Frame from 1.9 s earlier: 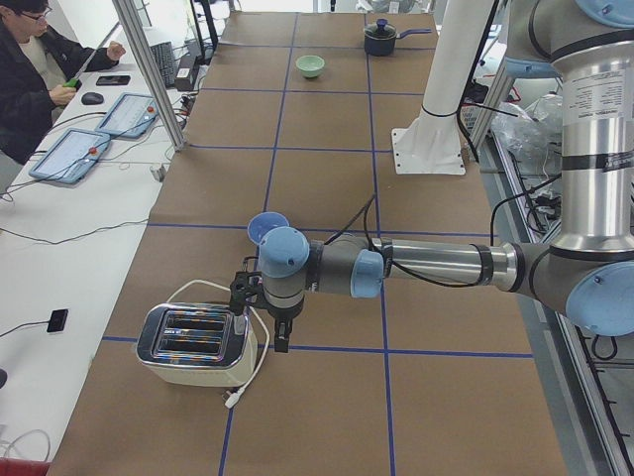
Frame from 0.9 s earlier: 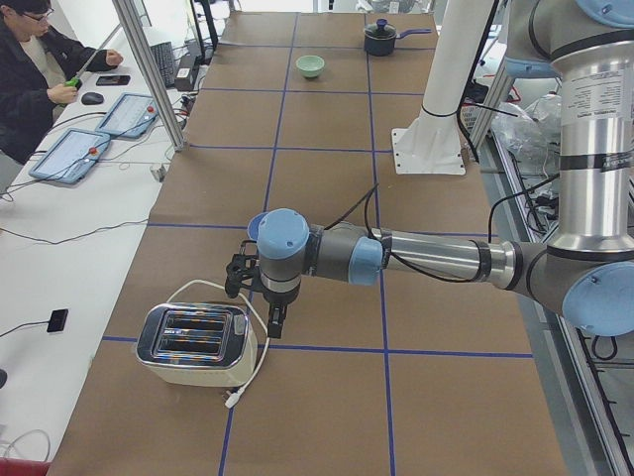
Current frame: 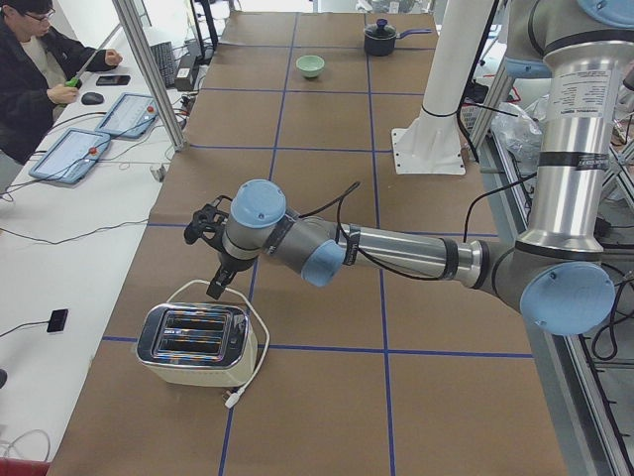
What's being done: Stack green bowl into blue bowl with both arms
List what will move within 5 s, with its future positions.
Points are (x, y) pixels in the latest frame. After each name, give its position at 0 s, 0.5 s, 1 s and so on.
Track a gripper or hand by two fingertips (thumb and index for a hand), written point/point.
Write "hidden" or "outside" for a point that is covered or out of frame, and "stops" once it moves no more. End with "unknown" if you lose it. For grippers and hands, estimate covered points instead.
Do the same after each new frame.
blue bowl: hidden hidden (267, 230) (267, 230) (267, 228) (267, 217) (272, 201) (288, 176) (304, 151) (312, 141) hidden
robot's left gripper: (217, 292)/(238, 262) (226, 260)/(246, 236) (248, 250)/(258, 227) (254, 248)/(262, 229) (254, 251)/(260, 238) (258, 241)/(259, 240) (261, 206)/(262, 205) (289, 162)/(289, 161) (305, 153)/(305, 152) stops
robot's right gripper: (309, 4)/outside (303, 9)/(300, 1) (300, 21)/(298, 14) stops

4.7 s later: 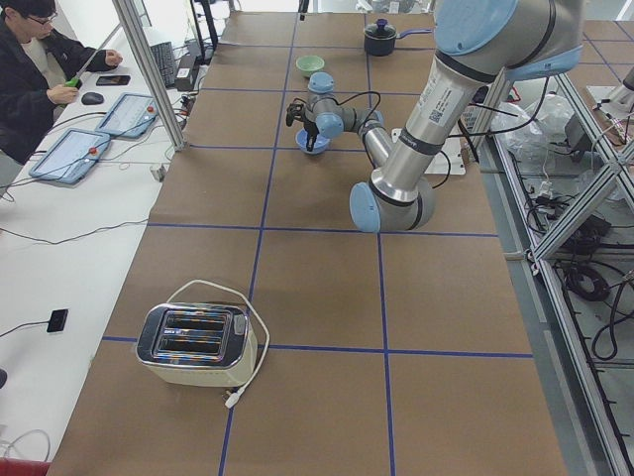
green bowl: (310, 66) (310, 66) (310, 66) (310, 66) (310, 66) (310, 66) (309, 66) (308, 64) (302, 64) (296, 73) (303, 97)
robot's left gripper: (309, 151)/(309, 150) (304, 153)/(307, 142) (272, 166)/(282, 148) (224, 208)/(243, 187) (208, 290)/(235, 262) (214, 321)/(239, 287) (212, 320)/(237, 286) (213, 323)/(238, 289) (230, 330)/(247, 293) (248, 342)/(259, 303) (254, 347)/(264, 308)
robot's right gripper: (300, 23)/(298, 15) (300, 23)/(298, 15) (302, 25)/(301, 17) (306, 39)/(303, 30) (309, 52)/(305, 43) (306, 61)/(303, 53) (306, 62)/(304, 58) (305, 61)/(305, 60) (298, 56)/(297, 55) (293, 65)/(293, 65) (304, 94)/(304, 93)

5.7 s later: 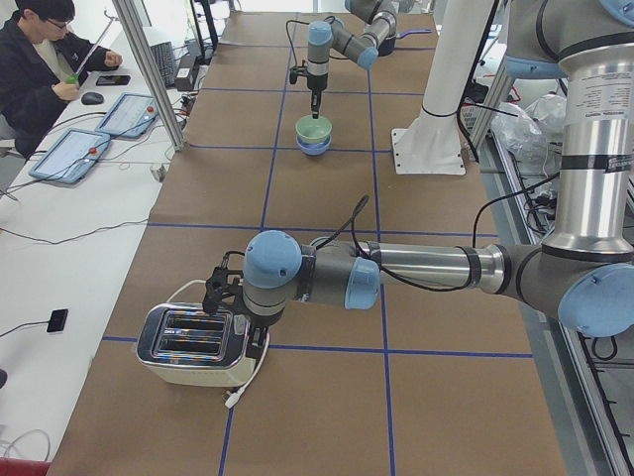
green-handled stick: (89, 53) (89, 53) (89, 53) (89, 53) (89, 53) (89, 53) (89, 53) (88, 53) (78, 47) (65, 40) (69, 40)
hand on the left: (74, 82)/(79, 87) (74, 82)/(79, 87) (74, 82)/(79, 87) (74, 82)/(79, 87) (74, 82)/(79, 87) (74, 82)/(79, 87) (74, 82)/(79, 87) (73, 82)/(78, 87) (70, 78)/(75, 81) (65, 72)/(71, 72) (66, 72)/(73, 72)
hand on the right: (113, 59)/(120, 64) (117, 68)/(128, 73) (118, 70)/(130, 75) (118, 70)/(129, 75) (117, 70)/(129, 74) (117, 70)/(128, 74) (118, 69)/(130, 73) (119, 69)/(133, 73) (120, 68)/(135, 70) stops
robot's left gripper: (254, 348)/(264, 308) (254, 348)/(264, 309) (254, 348)/(264, 308) (254, 348)/(264, 308) (254, 348)/(264, 309) (259, 345)/(267, 307) (262, 340)/(271, 305) (262, 341)/(273, 306) (269, 348)/(279, 312) (280, 356)/(289, 320) (281, 358)/(290, 322)
robot's right gripper: (314, 120)/(314, 120) (315, 126)/(315, 126) (314, 128)/(315, 128) (314, 129)/(314, 128) (305, 125)/(307, 118) (274, 84)/(278, 74) (275, 46)/(277, 37) (299, 27)/(301, 18) (315, 20)/(317, 10) stops

